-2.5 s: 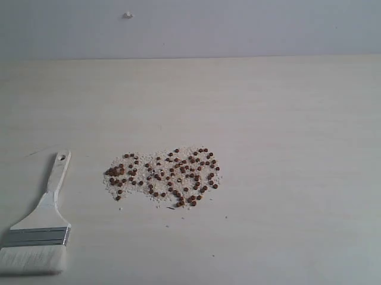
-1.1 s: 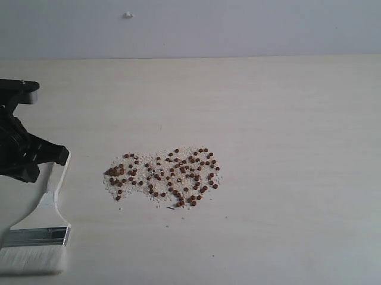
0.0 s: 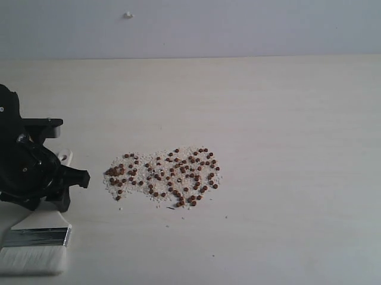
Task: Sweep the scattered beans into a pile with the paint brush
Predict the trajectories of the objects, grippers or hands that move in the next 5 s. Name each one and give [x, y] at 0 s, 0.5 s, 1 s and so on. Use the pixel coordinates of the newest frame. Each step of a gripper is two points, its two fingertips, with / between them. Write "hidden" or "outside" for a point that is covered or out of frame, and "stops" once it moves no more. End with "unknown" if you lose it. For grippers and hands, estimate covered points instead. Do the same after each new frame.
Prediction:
white paint brush: [40, 222] [40, 222] [40, 222] [40, 219] [40, 208] [39, 197] [42, 177] [54, 140] [92, 109] [114, 99] [126, 103]
robot's left gripper: [40, 208]/[71, 207] [41, 207]/[67, 207] [41, 206]/[66, 207] [43, 204]/[68, 204] [41, 205]/[66, 207] [30, 181]/[55, 184] [32, 168]/[57, 173] [47, 128]/[68, 136] [104, 70]/[119, 84] [118, 82]/[127, 103] [142, 91]/[147, 114]

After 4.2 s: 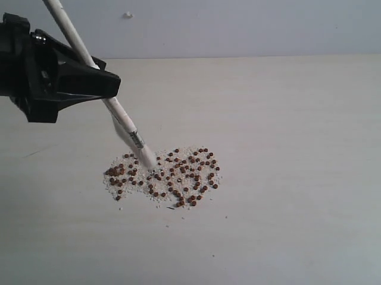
white paint brush: [107, 96] [119, 101] [131, 105] [137, 109] [140, 113] [143, 113] [143, 112] [141, 118] [142, 125] stops
robot's left gripper: [108, 71]/[122, 88] [129, 90]/[136, 112] [145, 81]/[150, 105] [149, 91]/[154, 114] [155, 99]/[159, 122] [157, 101]/[160, 124] [157, 98]/[161, 121] [155, 107]/[158, 129] [155, 114]/[158, 136] stops
robot's right gripper: outside outside outside outside [332, 91]/[346, 83] [343, 27]/[366, 25] outside [370, 41]/[372, 42] [340, 31]/[340, 31] outside [366, 96]/[366, 96]

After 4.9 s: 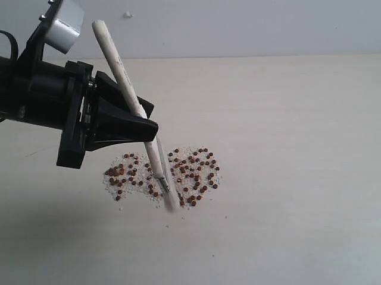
white paint brush: [142, 123] [142, 127] [142, 130] [142, 134] [145, 135] [145, 135] [146, 135] [146, 134] [146, 132] [146, 131] [162, 129]
robot's left gripper: [155, 112]/[158, 134] [153, 115]/[159, 133] [153, 113]/[160, 129] [146, 118]/[154, 132] [149, 117]/[159, 132] [149, 117]/[158, 132] [150, 116]/[159, 131] [150, 116]/[159, 131] [150, 115]/[160, 130] [152, 111]/[161, 125] [153, 110]/[164, 128]
robot's right gripper: outside [213, 48]/[213, 48] [161, 79]/[186, 62] [122, 77]/[150, 58] [117, 85]/[152, 65] [103, 71]/[140, 55] [110, 68]/[147, 56] [105, 63]/[142, 53] [114, 68]/[147, 59] [124, 64]/[135, 61] [135, 71]/[142, 69]

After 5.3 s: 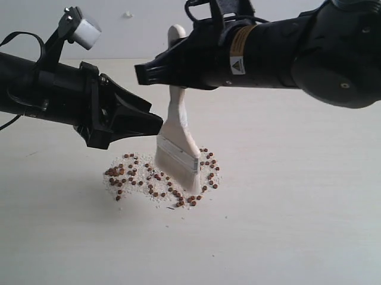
white paint brush: [177, 127] [269, 103] [355, 114] [363, 121] [365, 122] [371, 122] [375, 122] [369, 128] [352, 114] [354, 106] [342, 122]
robot's left gripper: [153, 111]/[164, 128] [150, 111]/[152, 114] [93, 91]/[94, 91] outside outside outside stops
robot's right gripper: [161, 61]/[168, 59] [261, 10]/[268, 9] [380, 27]/outside outside [379, 47]/outside [370, 50]/[378, 51] outside [356, 61]/[364, 56] [334, 31]/[341, 30] [375, 16]/outside outside

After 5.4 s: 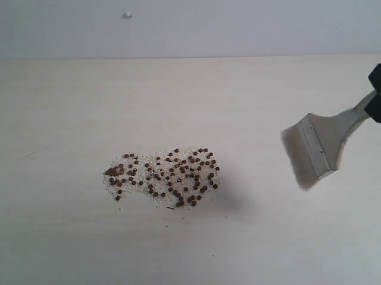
white paint brush: [333, 136] [282, 117] [234, 102] [201, 101] [159, 106] [102, 128] [87, 145] hidden hidden hidden hidden
brown beans and white grains: [163, 176] [163, 176] [163, 176] [163, 176] [163, 176] [163, 176] [163, 176] [169, 176] [174, 176] [178, 176] [178, 176]
robot's right gripper: [374, 69]/[380, 70] [268, 42]/[274, 43] [250, 44]/[257, 43] [240, 33]/[246, 34] [169, 47]/[176, 47] [110, 67]/[118, 68] [98, 86]/[105, 87] [130, 108]/[137, 109] [153, 104]/[160, 104] [155, 88]/[163, 88] [135, 61]/[143, 63]

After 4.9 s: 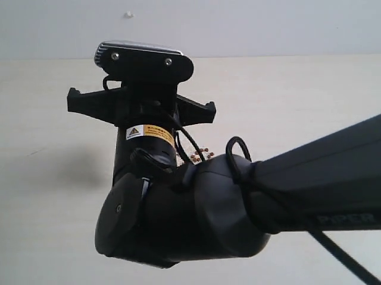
white paint brush: hidden hidden [130, 138] hidden hidden hidden hidden [110, 122] [107, 174] [140, 182] [158, 162]
brown beans and white grains: [178, 176] [178, 176] [180, 176] [184, 176] [186, 176] [186, 176] [186, 176] [186, 176] [186, 176] [188, 175] [192, 174]
robot's right gripper: [141, 69]/[149, 70] [148, 65]/[154, 68] [163, 84]/[169, 86] [186, 88]/[192, 91] [187, 83]/[193, 86] [176, 63]/[183, 65] [154, 19]/[162, 19] [56, 47]/[66, 44] [93, 118]/[100, 115] [136, 125]/[142, 123] [154, 99]/[160, 97]

